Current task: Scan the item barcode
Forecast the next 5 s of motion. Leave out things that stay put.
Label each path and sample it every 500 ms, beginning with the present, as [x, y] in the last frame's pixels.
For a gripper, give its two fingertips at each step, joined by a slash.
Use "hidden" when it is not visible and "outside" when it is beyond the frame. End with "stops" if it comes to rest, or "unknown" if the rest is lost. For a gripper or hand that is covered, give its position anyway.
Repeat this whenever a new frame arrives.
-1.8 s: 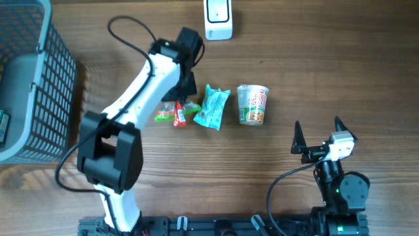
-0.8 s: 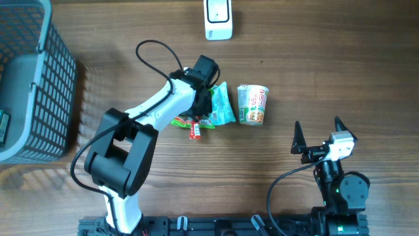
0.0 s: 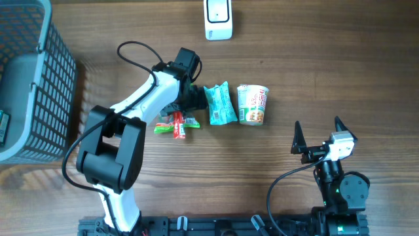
robot's left gripper: [172, 111]/[201, 106] [175, 100]/[189, 98] [189, 113]/[189, 113] [180, 96]/[183, 95] [161, 102]/[187, 96] [13, 35]/[52, 13] outside outside/[24, 100] outside/[20, 108] outside/[25, 118] outside/[28, 118]

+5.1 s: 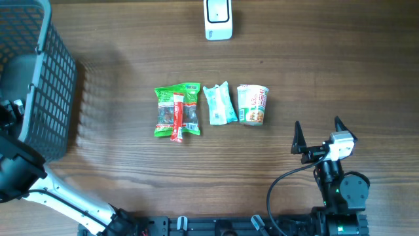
robot's left gripper: outside/[28, 118] [7, 125]/[18, 121] [10, 118]/[11, 117] outside [87, 45]/[89, 44] [143, 104]/[145, 103] [142, 115]/[146, 114] [126, 104]/[150, 99] [110, 76]/[143, 71] stops

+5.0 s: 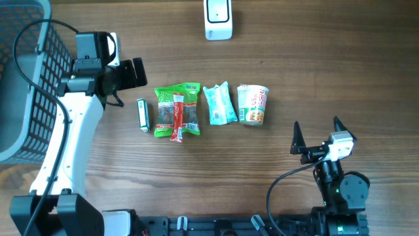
robot's right gripper: [295, 123]/[332, 118] [293, 124]/[326, 120] [304, 103]/[342, 99] [283, 75]/[314, 77] [256, 92]/[281, 96] [244, 94]/[268, 97] [243, 96]/[266, 100] [244, 95]/[261, 100] [245, 88]/[256, 94] [252, 92]/[250, 95] [258, 103]/[254, 103]

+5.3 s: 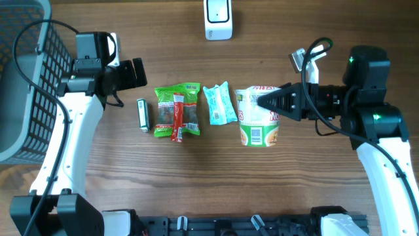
cup of instant noodles: [258, 115] [249, 102] [243, 28] [236, 19] [230, 10] [223, 2] [221, 2] [221, 3] [252, 13] [304, 28] [340, 77]
robot's right gripper: [259, 102]/[256, 100] [247, 85]/[257, 85] [227, 9]/[252, 4] outside [202, 2]/outside [202, 8]/outside [199, 7]/outside [198, 8]/outside [207, 0]/outside [292, 21]/[321, 13] [326, 71]/[350, 75]

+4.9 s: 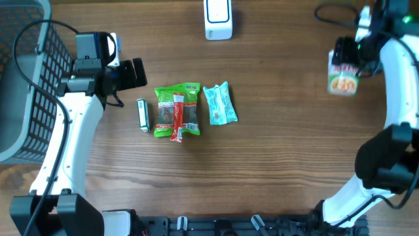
teal packet: [220, 104] [220, 104] [220, 104] [220, 104] [220, 104] [225, 106] [229, 108] [228, 108] [229, 106] [233, 101] [232, 101]
cup of instant noodles: [344, 72] [326, 98] stops
robot's right gripper: [332, 62]/[357, 66] [315, 87]/[340, 91] [326, 61]/[359, 65] [242, 64]/[264, 60] [208, 93]/[233, 86] [224, 95]/[248, 95] [225, 91]/[253, 97] [226, 97]/[248, 106] [230, 98]/[242, 104] [236, 99]/[236, 99] [232, 91]/[232, 91]

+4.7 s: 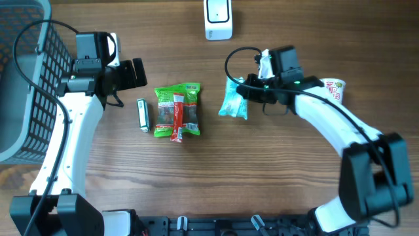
teal packet: [234, 98] [230, 103] [236, 100] [242, 45] hidden hidden [213, 1] [216, 2] [222, 1] [225, 2] [226, 3]
robot's right gripper: [237, 90]/[238, 90] [232, 95]/[232, 95] [240, 91]/[241, 92] [247, 34]/[249, 35] outside outside outside [200, 0]/outside outside outside outside

